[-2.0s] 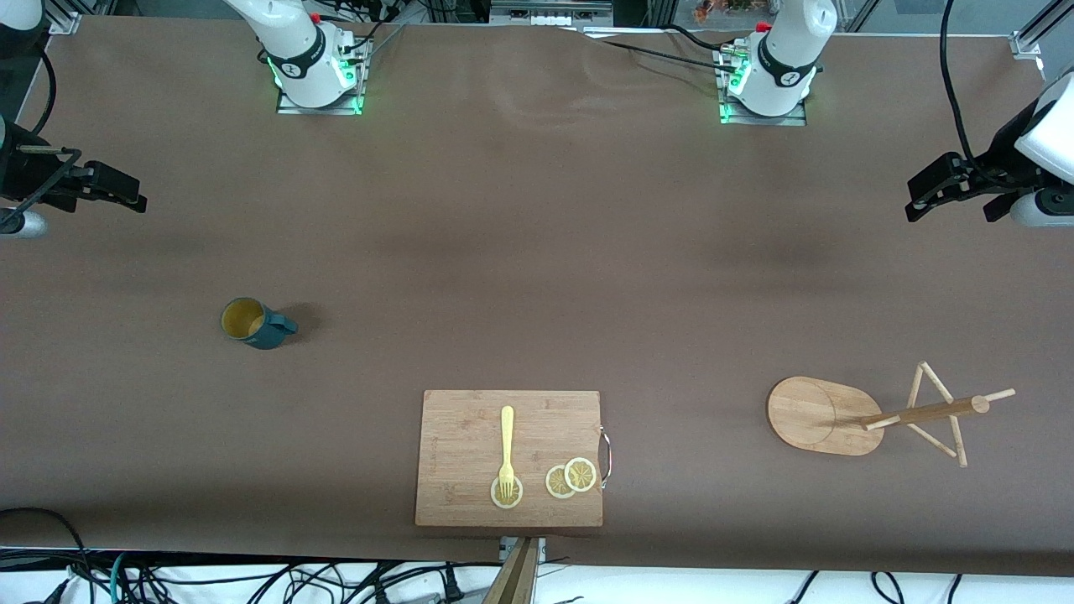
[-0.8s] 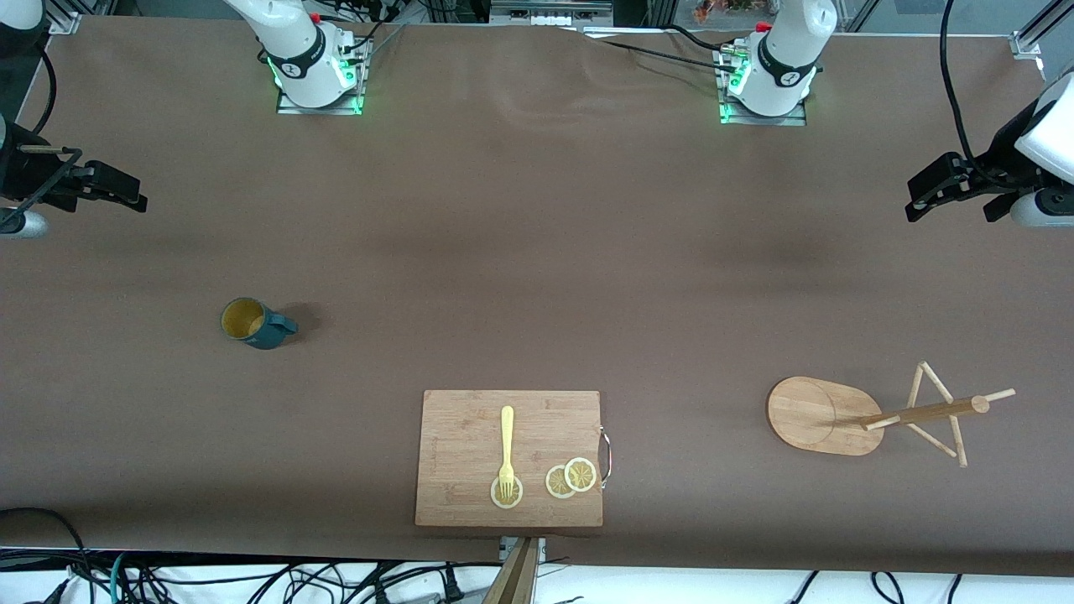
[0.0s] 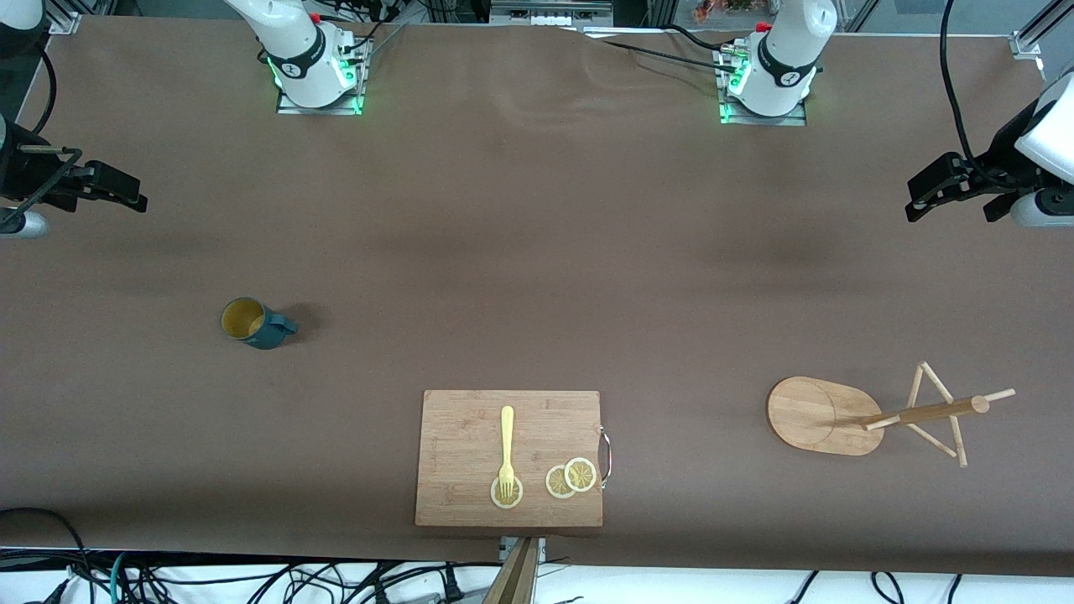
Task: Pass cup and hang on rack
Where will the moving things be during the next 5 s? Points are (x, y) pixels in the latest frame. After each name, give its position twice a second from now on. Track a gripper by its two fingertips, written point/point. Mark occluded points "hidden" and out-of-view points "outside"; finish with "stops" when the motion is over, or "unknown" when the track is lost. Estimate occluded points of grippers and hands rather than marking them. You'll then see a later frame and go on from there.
teal mug with yellow inside: (255, 324) (255, 324) (255, 324) (255, 324) (255, 324) (255, 324) (264, 320) (311, 310) (423, 296) (504, 285) (532, 279)
robot's left gripper: (911, 214)/(984, 213) (911, 214)/(984, 213) (911, 214)/(984, 213) (911, 214)/(984, 213) (911, 214)/(984, 214) (911, 214)/(984, 214) (911, 214)/(983, 214) (909, 214)/(982, 214) (915, 214)/(988, 214) (937, 218)/(1009, 214) (936, 220)/(1008, 217)
robot's right gripper: (77, 206)/(141, 205) (73, 206)/(137, 206) (95, 238)/(153, 242) (157, 304)/(207, 306) (202, 311)/(240, 315) (225, 313)/(235, 315) (232, 316)/(233, 316) (267, 304)/(269, 304) (393, 281)/(395, 282) (515, 267)/(516, 268) (546, 256)/(548, 256)

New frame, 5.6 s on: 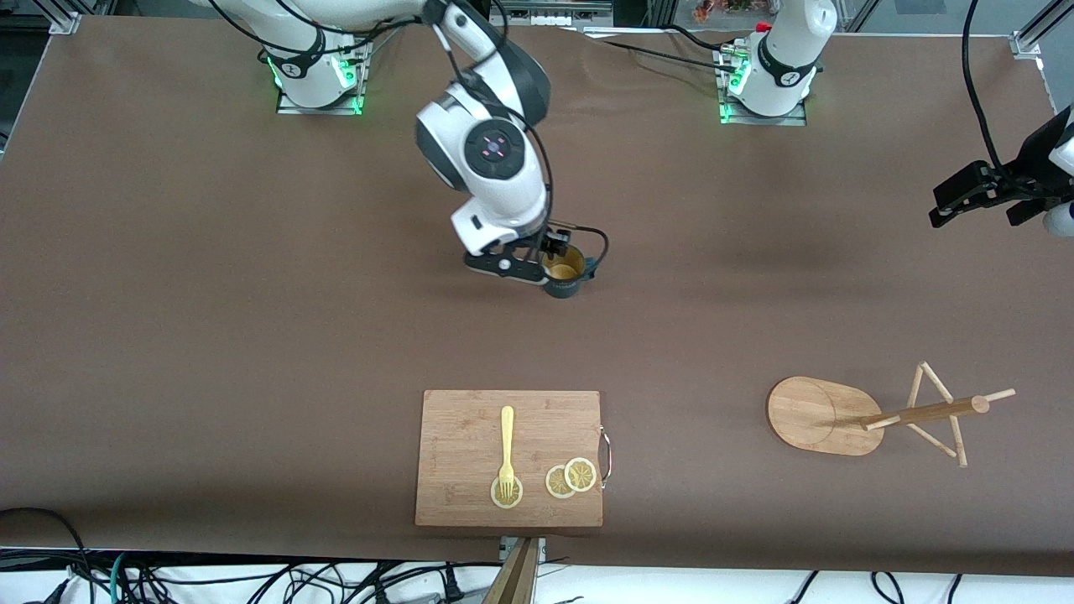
robot's left gripper: (935, 219)/(1007, 217) (911, 235)/(981, 234) (813, 263)/(872, 268) (733, 288)/(780, 298) (672, 270)/(710, 293) (685, 270)/(709, 306) (651, 251)/(663, 294) (636, 248)/(642, 293) (616, 244)/(619, 286) (597, 249)/(599, 292) (592, 247)/(594, 289)
robot's right gripper: (515, 245)/(551, 252) (348, 248)/(405, 259) (131, 247)/(197, 244) (87, 226)/(150, 220) (98, 228)/(159, 219) (85, 206)/(150, 202) (67, 205)/(133, 203) stops

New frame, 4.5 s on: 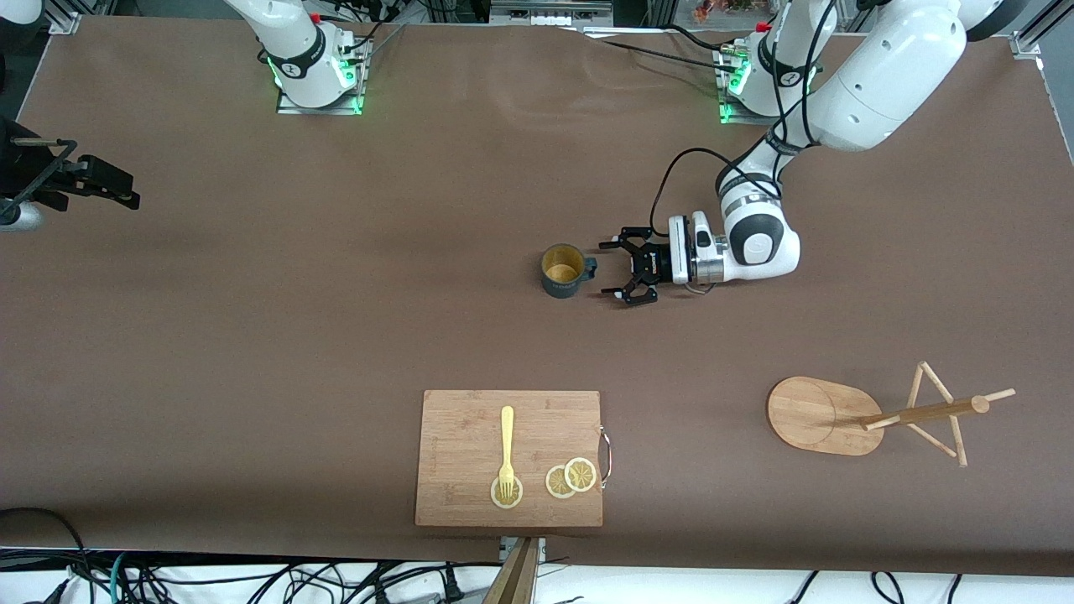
teal mug with yellow inside: (566, 272) (566, 272) (566, 272) (566, 272) (565, 272) (569, 273) (599, 279) (670, 282) (749, 283) (827, 285) (871, 304)
robot's left gripper: (599, 249)/(601, 292) (593, 247)/(594, 289) (587, 251)/(588, 287) (583, 259)/(584, 286) (581, 267)/(582, 279) (583, 271)/(584, 281) (615, 277)/(616, 287) (713, 262)/(716, 273) (793, 262)/(795, 272) (850, 265)/(849, 273) (902, 291)/(897, 294)

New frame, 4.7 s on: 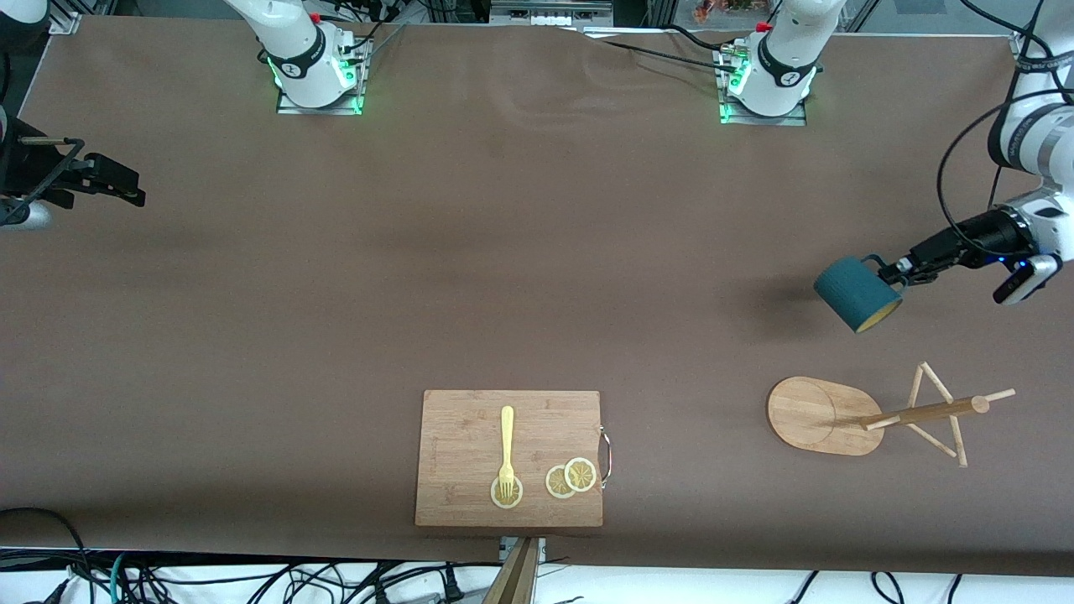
teal mug with yellow inside: (857, 294) (885, 314) (897, 328) (912, 348) (920, 357) (922, 362) (915, 372) stops
robot's left gripper: (882, 277)/(879, 283) (914, 299)/(907, 301) (923, 312)/(915, 312) (941, 334)/(930, 332) (949, 344)/(938, 341) (948, 348)/(937, 345) (951, 351)/(930, 345) (995, 347)/(944, 337) (1026, 290)/(998, 297) (984, 216)/(1017, 241) (911, 175)/(977, 182)

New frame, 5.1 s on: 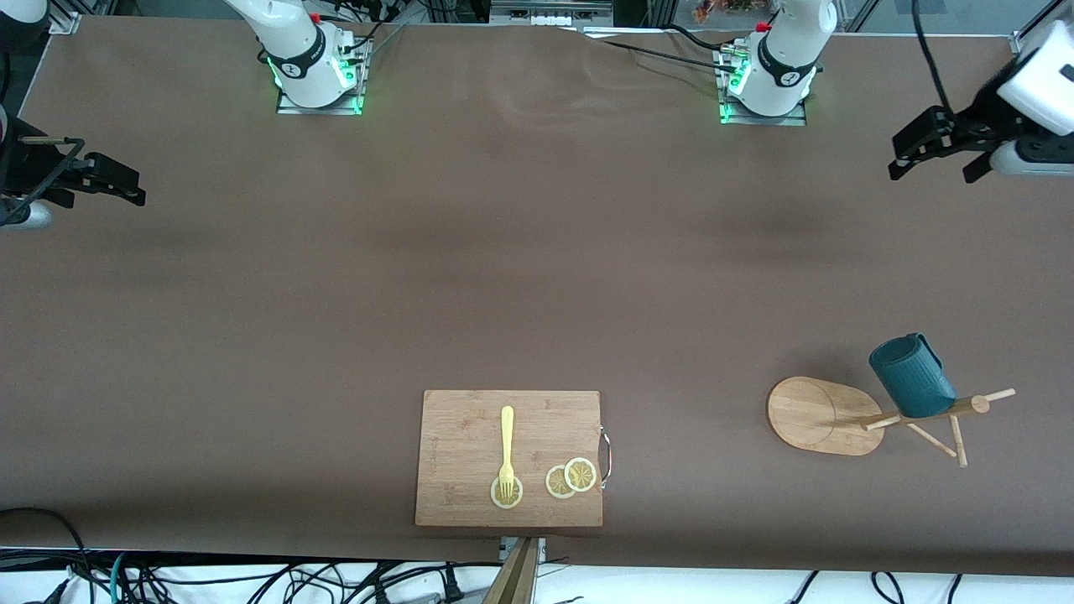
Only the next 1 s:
robot's left gripper: (894, 172)/(963, 175) (915, 172)/(980, 170) (880, 175)/(945, 173)

